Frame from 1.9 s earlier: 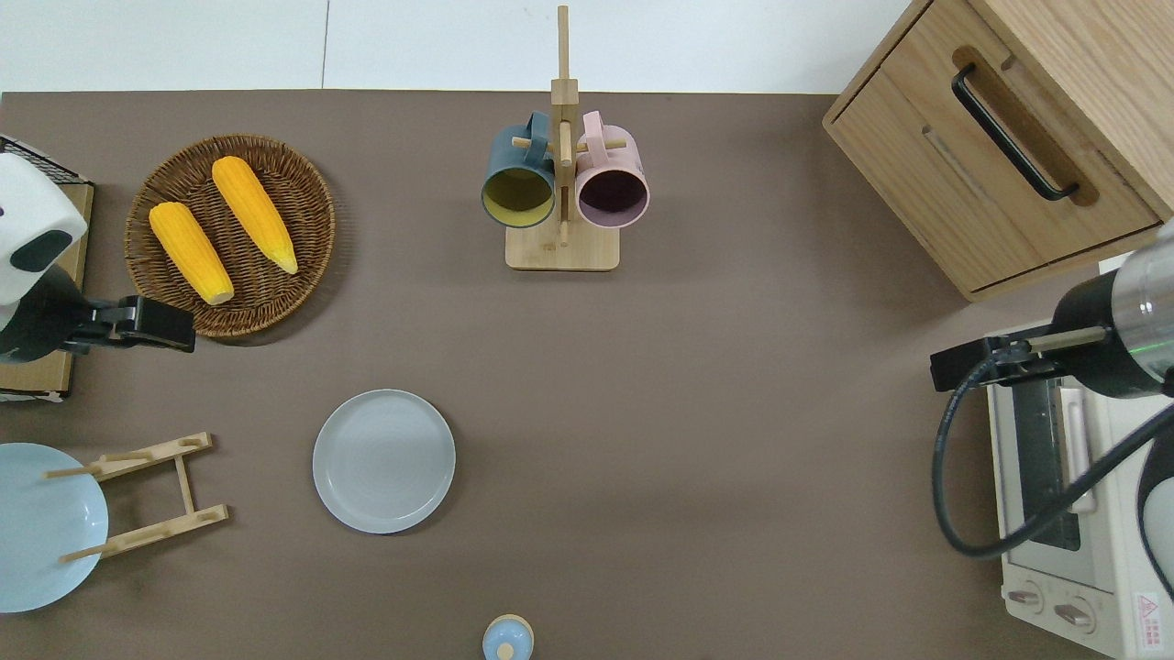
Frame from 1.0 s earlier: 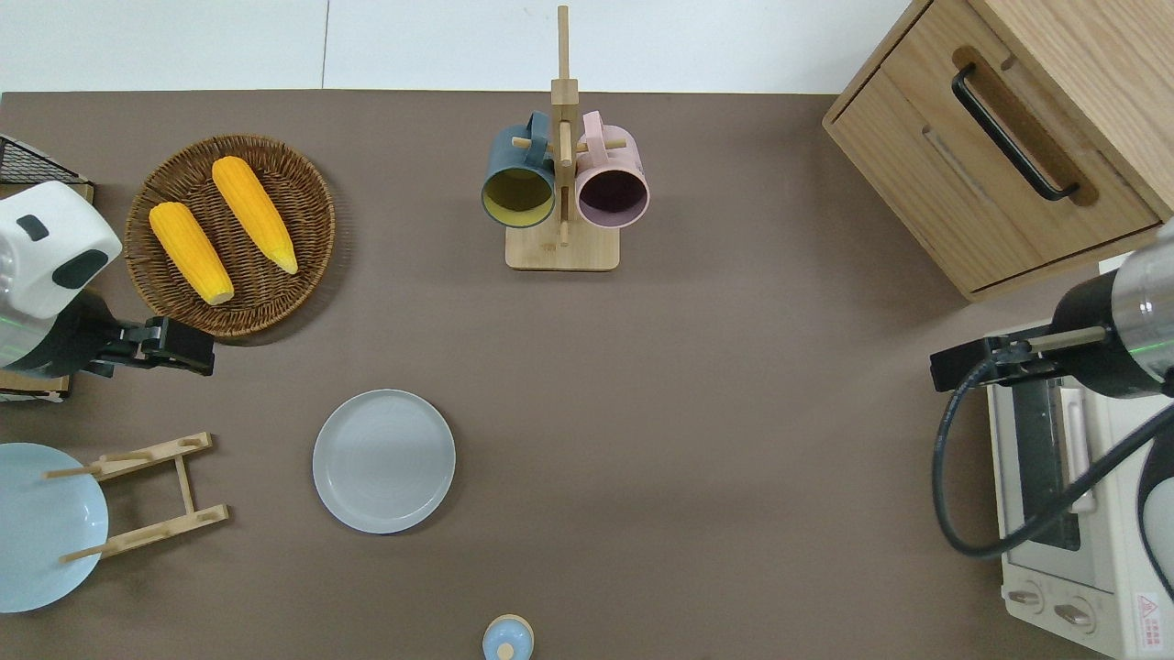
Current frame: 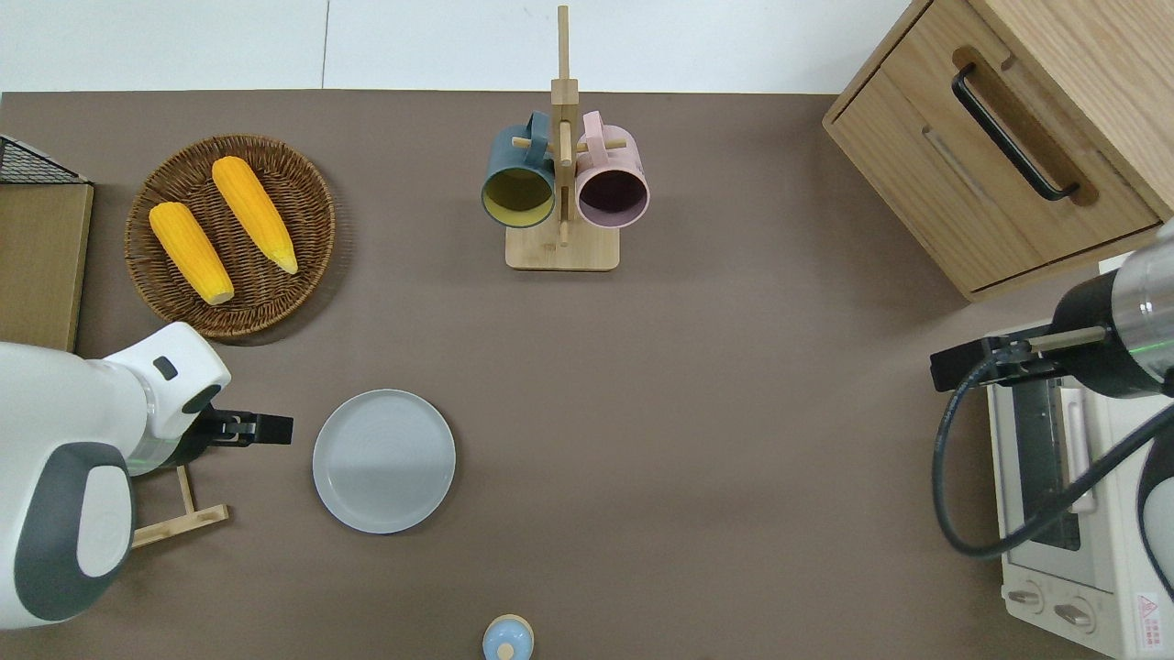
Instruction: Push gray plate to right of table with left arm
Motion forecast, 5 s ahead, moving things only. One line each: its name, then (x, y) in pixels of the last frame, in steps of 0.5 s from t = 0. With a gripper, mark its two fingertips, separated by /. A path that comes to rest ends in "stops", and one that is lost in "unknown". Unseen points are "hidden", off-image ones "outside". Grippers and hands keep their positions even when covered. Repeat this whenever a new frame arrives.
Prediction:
gray plate: (383, 460) (383, 460) (383, 460) (383, 460) (385, 460) (409, 456) (476, 445) (545, 437) (612, 437) (663, 430) (711, 435)
robot's left gripper: (284, 431)/(207, 429) (309, 462)/(240, 460) (324, 464)/(257, 465) (349, 461)/(286, 462) (336, 461)/(311, 461) (337, 454)/(333, 454) (396, 444)/(394, 444) (482, 442)/(480, 442) (544, 444)/(542, 444) (602, 438)/(600, 439) (656, 449)/(654, 450)

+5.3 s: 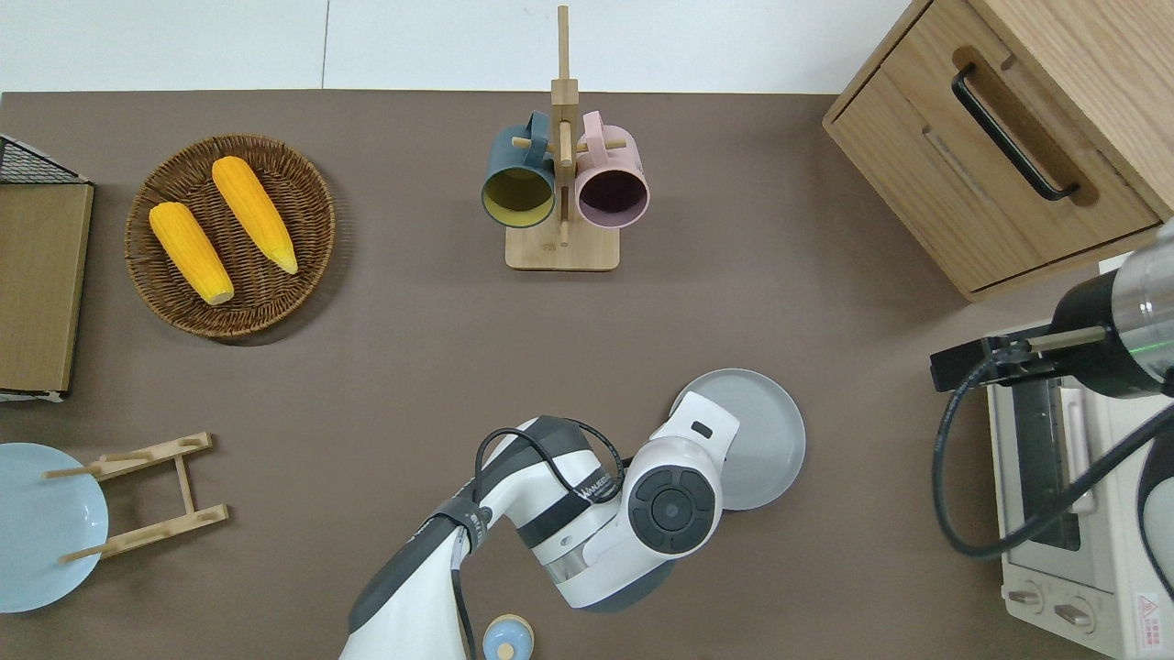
robot's left gripper: (672, 452)/(669, 452) (682, 453)/(678, 453) (699, 449)/(654, 458) (688, 438)/(626, 451) (640, 419)/(574, 430) (570, 406)/(499, 414) (479, 393)/(403, 401) (479, 395)/(402, 402) (463, 384)/(385, 395) (414, 373)/(335, 385) (345, 350)/(260, 359)

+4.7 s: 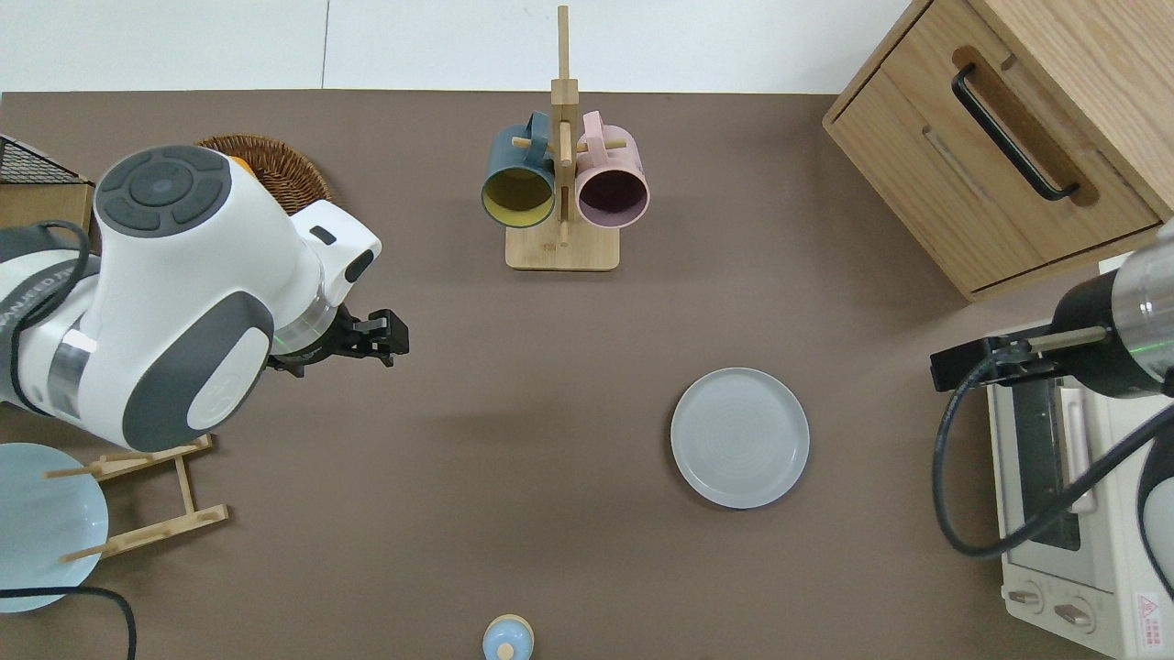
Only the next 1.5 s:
robot's left gripper: (385, 357)/(302, 367) (302, 348)/(212, 358) (193, 364)/(92, 371) (80, 386)/outside

